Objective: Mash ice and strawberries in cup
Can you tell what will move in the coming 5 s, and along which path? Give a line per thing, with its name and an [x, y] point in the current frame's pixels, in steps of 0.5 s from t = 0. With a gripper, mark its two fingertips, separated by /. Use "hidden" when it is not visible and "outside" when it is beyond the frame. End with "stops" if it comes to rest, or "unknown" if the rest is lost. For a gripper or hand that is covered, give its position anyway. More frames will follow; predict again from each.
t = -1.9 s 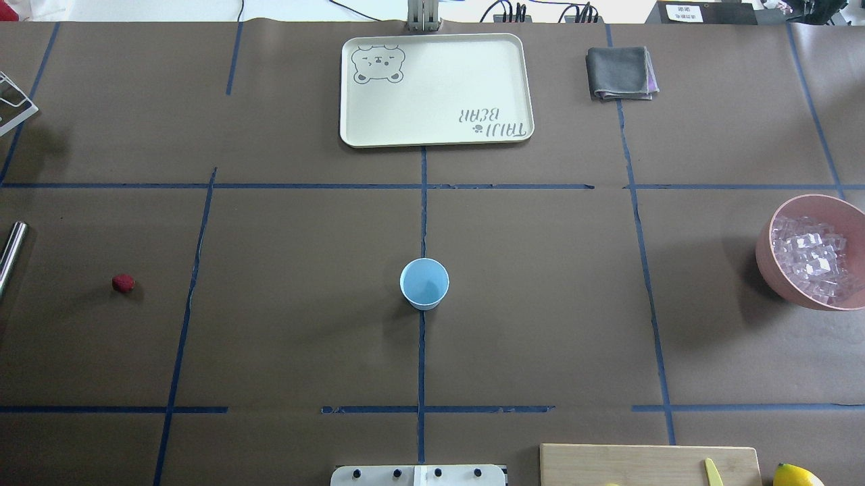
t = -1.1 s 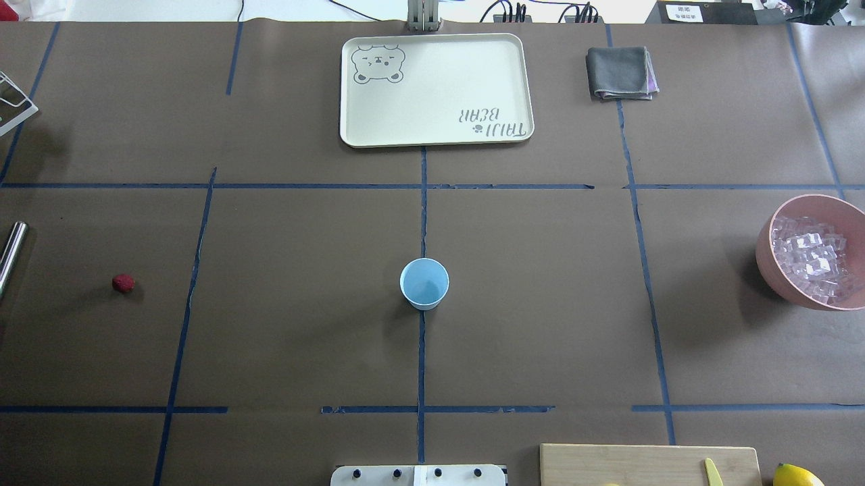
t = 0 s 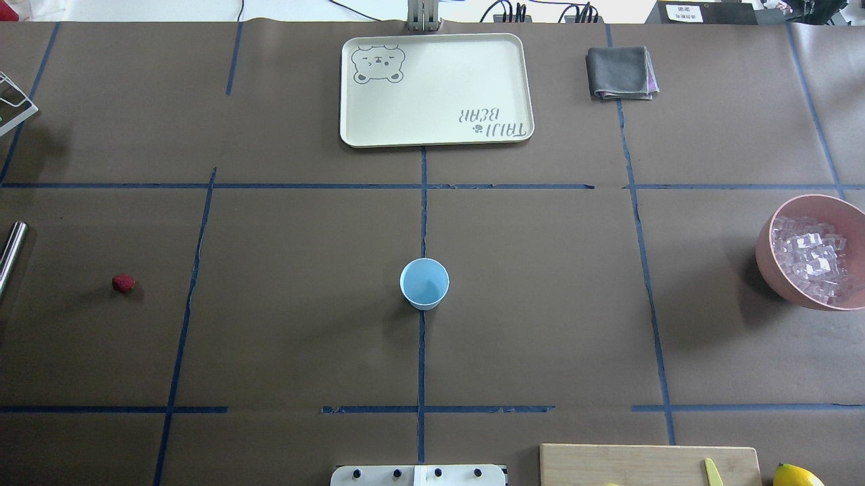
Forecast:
clear ice cube 1: [815, 267] [815, 267] [815, 267] [815, 267] [815, 267] [815, 267] [815, 267] [814, 268] [805, 262] [765, 234] [631, 243]
robot's right gripper: outside outside outside [813, 253]/outside [795, 260]/[847, 277] [793, 263]/[842, 278] [795, 264]/[840, 278] [801, 267]/[827, 275] [797, 259]/[810, 263] [759, 227]/[771, 231] [619, 233]/[631, 237]

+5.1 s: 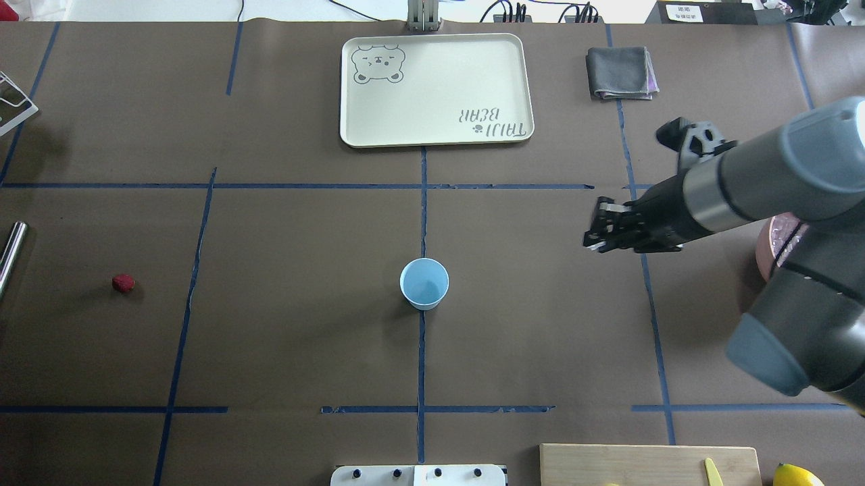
clear ice cube 1: [593, 247] [453, 279] [435, 285] [432, 287] stops
robot's right gripper: [575, 244]/[587, 248] [437, 276]/[450, 282] [422, 280]/[434, 286] [411, 273]/[448, 291] [439, 249]/[484, 273] [593, 229]/[640, 248] [732, 224]/[784, 228] [802, 217]/[851, 212] [812, 233]/[861, 228] [809, 264]/[856, 255] [807, 274]/[853, 261]

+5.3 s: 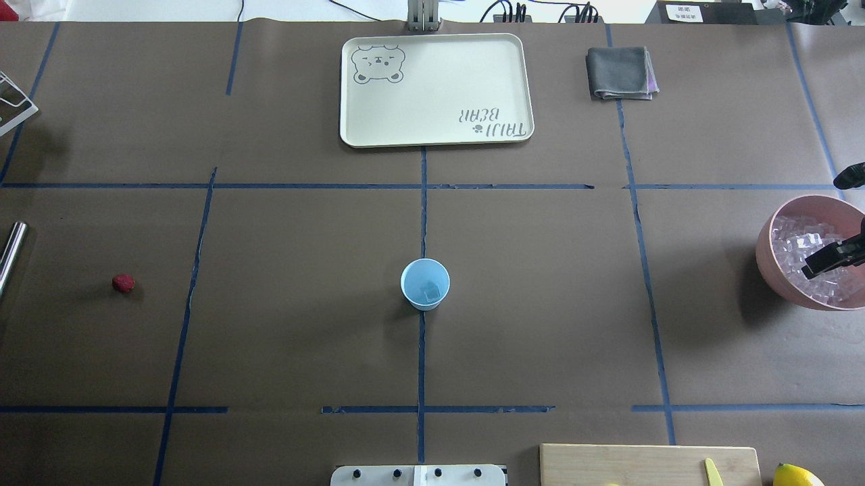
clear ice cube 2: [810, 259] [810, 259] [810, 259] [813, 259] [818, 255] [822, 245] [791, 223] [665, 209] [562, 241] [458, 273] [415, 287]
robot's right gripper: [805, 274]/[848, 261] [804, 272]/[842, 261] [805, 271]/[838, 261] [808, 270]/[835, 261] [818, 262]/[831, 258] [828, 252]/[842, 248] [802, 236]/[817, 233] [655, 221]/[671, 223] [496, 259]/[513, 263] [415, 282]/[431, 285] [404, 285]/[420, 289]

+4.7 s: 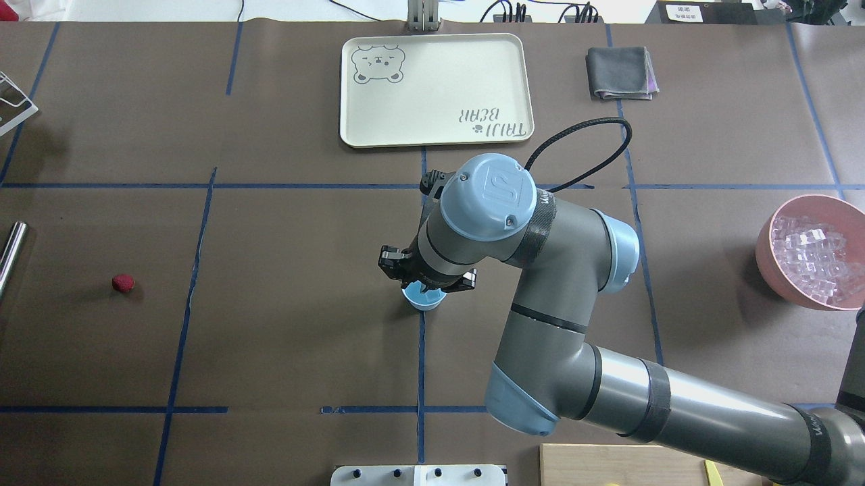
robot's right gripper: [405, 284]/[421, 288] [405, 285]/[422, 290] [403, 276]/[455, 289] [516, 254]/[570, 263] [686, 229]/[736, 227] [781, 215]/[825, 203] [798, 223]/[842, 209] [801, 231]/[844, 218] [796, 240]/[838, 227] [791, 246]/[831, 233] [793, 248]/[828, 236]

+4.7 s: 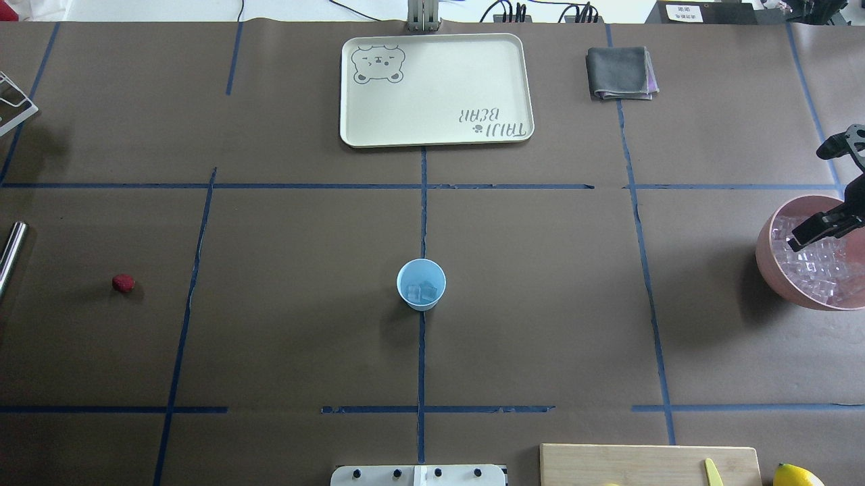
clear ice cube 3: [796, 242] [796, 234] [796, 226] [755, 214] [606, 239] [481, 272] [412, 292] [414, 289] stops
robot's right gripper: [791, 247]/[830, 234] [796, 247]/[821, 239] [799, 240]/[812, 236] [762, 213]/[777, 209] [599, 230]/[615, 232] [448, 286]/[465, 290] [411, 295]/[427, 299] [411, 292]/[427, 296] [412, 286]/[432, 292] [401, 273]/[455, 287] [502, 233]/[558, 251]

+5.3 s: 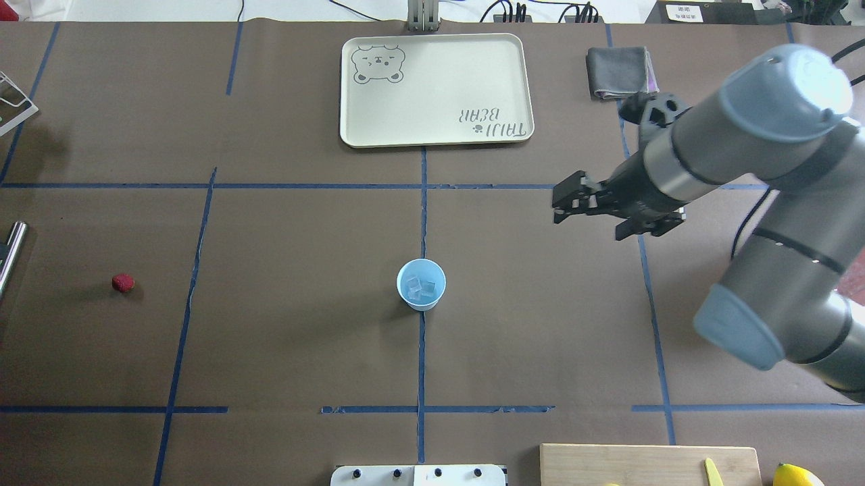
red strawberry: [123, 283] [123, 283] [123, 283] [123, 283] [123, 283] [123, 283] [123, 283] [123, 283] [132, 285] [192, 281] [313, 270]
robot's left gripper: outside/[20, 255] [50, 271]/[101, 275] [76, 278]/[126, 282] [94, 272]/[144, 274] [101, 270]/[150, 272] [96, 275]/[146, 276] [97, 276]/[146, 277] [98, 278]/[145, 279] [120, 284]/[138, 285] [175, 274]/[191, 272] [329, 267]/[346, 261]
robot's right gripper: [579, 213]/[635, 227] [726, 196]/[781, 199] [837, 205]/outside [857, 210]/outside stops

